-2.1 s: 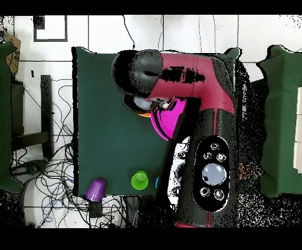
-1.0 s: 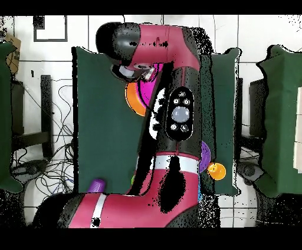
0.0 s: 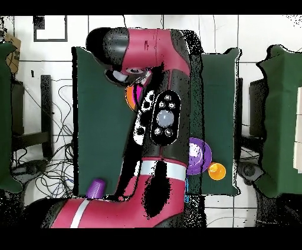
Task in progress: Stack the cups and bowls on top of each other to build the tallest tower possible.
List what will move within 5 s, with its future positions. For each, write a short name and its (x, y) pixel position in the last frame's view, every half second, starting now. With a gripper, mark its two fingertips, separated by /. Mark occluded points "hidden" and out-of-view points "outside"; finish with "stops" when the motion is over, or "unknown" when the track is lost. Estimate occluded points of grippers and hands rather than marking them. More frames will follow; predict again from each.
pink bowl: (159, 90) (167, 93) (168, 95) (168, 97) (163, 95) (158, 92) (156, 96) (156, 102) (155, 106) (156, 106) (156, 101)
gripper: (145, 80)/(146, 81) (151, 83)/(152, 84) (153, 80)/(154, 80) (154, 83)/(154, 84) (145, 83)/(146, 83) (138, 80)/(139, 81) (139, 84)/(140, 85) (140, 90)/(141, 91) (142, 90)/(143, 91) (142, 90)/(143, 91) (140, 88)/(141, 89)

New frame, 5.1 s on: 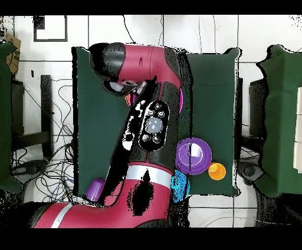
pink bowl: (156, 100) (153, 96) (151, 96) (151, 100) (151, 100) (153, 97) (161, 94) (164, 93) (165, 93) (166, 95) (165, 98)
gripper: (140, 88)/(141, 89) (137, 82)/(137, 83) (136, 84)/(137, 84) (138, 85)/(138, 86) (140, 82)/(140, 83) (143, 80)/(144, 81) (147, 82)/(148, 82) (148, 81)/(149, 82) (148, 82)/(148, 83) (148, 85)/(149, 85) (148, 87)/(149, 88)

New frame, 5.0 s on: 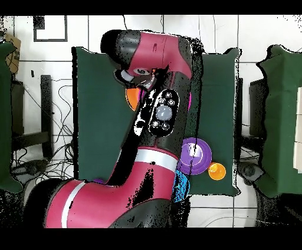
pink bowl: (165, 98) (163, 100) (166, 102) (165, 103) (160, 101) (159, 98) (159, 97) (161, 97) (163, 97) (163, 98) (170, 103)
gripper: (148, 87)/(149, 88) (147, 88)/(148, 88) (150, 90)/(151, 90) (150, 90)/(151, 91) (143, 88)/(144, 89) (143, 82)/(144, 83) (145, 81)/(145, 82) (144, 82)/(145, 82) (140, 79)/(148, 85) (140, 79)/(147, 86) (139, 81)/(147, 88)

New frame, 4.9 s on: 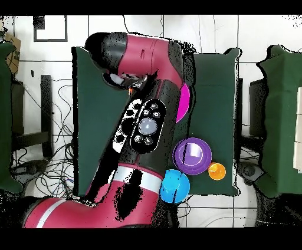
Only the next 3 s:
pink bowl: (163, 100) (194, 115) (196, 102) (191, 98) (190, 101) stops
gripper: (139, 80)/(147, 87) (141, 84)/(149, 92) (139, 85)/(148, 93) (140, 85)/(148, 93) (144, 91)/(152, 100) (151, 94)/(161, 102) (152, 88)/(161, 96)

